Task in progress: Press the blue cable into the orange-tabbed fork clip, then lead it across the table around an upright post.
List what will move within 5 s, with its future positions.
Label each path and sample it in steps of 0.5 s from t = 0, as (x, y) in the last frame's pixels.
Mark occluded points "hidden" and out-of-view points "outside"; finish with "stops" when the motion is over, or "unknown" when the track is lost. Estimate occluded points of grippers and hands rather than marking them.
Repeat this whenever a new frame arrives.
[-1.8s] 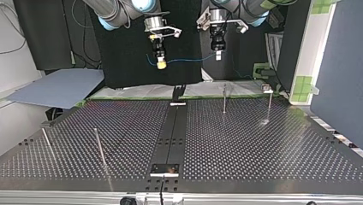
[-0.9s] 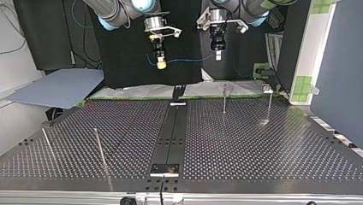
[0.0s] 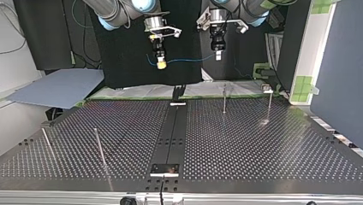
blue cable: (185, 60) (185, 60) (185, 60) (185, 60) (185, 59) (186, 58) (189, 56) (192, 55) (195, 62) (196, 71) (197, 73)
robot's left gripper: (219, 59) (219, 59) (219, 59) (219, 59) (219, 59) (219, 57) (223, 54) (231, 58) (233, 61) (231, 64) (231, 66)
robot's right gripper: (162, 65) (162, 65) (162, 65) (162, 65) (162, 65) (162, 65) (161, 62) (162, 55) (163, 60) (173, 69) (171, 71)

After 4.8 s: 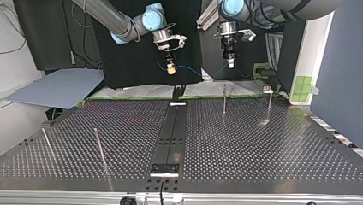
blue cable: (197, 72) (196, 74) (198, 76) (201, 78) (204, 81) (205, 83) stops
robot's left gripper: (232, 67) (230, 69) (229, 75) (230, 81) (233, 85) (236, 89) (239, 91) (241, 94) (242, 96) (243, 98) (244, 99)
robot's right gripper: (172, 70) (170, 75) (172, 79) (177, 81) (182, 87) (182, 86) (180, 87) (178, 88) (176, 88) (175, 89) (174, 90)

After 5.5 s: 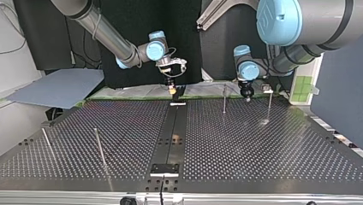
blue cable: (208, 85) (208, 85) (206, 86) (204, 88) (203, 92) (203, 92) (204, 92) (203, 93) stops
robot's left gripper: (249, 101) (248, 98) (245, 98) (244, 99) (246, 104) (246, 107) (249, 109) (247, 99) (245, 94) (241, 95) (240, 94)
robot's right gripper: (173, 90) (174, 89) (170, 91) (166, 93) (163, 97) stops

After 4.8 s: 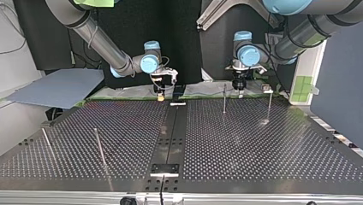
robot's left gripper: (239, 94) (243, 91) (241, 86) (235, 84) (223, 84) (225, 83) (227, 81) (224, 79) (216, 73) (217, 76) (219, 78)

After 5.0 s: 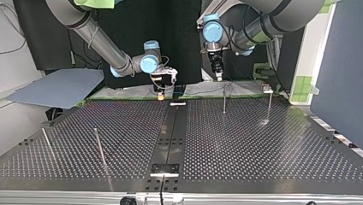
robot's left gripper: (219, 78) (222, 78) (225, 76) (222, 77) (219, 78) (211, 80) (211, 87) (212, 90) (214, 95) (215, 98) (215, 99)

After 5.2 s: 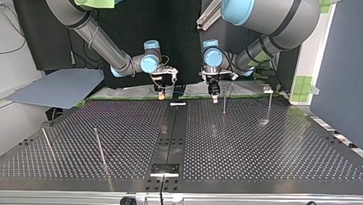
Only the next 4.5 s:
blue cable: (193, 95) (193, 95) (192, 95) (189, 103) (186, 110) (185, 117) (183, 123) (178, 128) (168, 133) (157, 138)
robot's left gripper: (215, 100) (215, 101) (215, 102) (217, 109) (218, 114) (220, 120) (219, 126) (215, 129) (207, 132) (196, 135)
robot's right gripper: (162, 95) (162, 95) (161, 96) (159, 102) (155, 112) (152, 119) (149, 125) (144, 134) (135, 141) (122, 145)

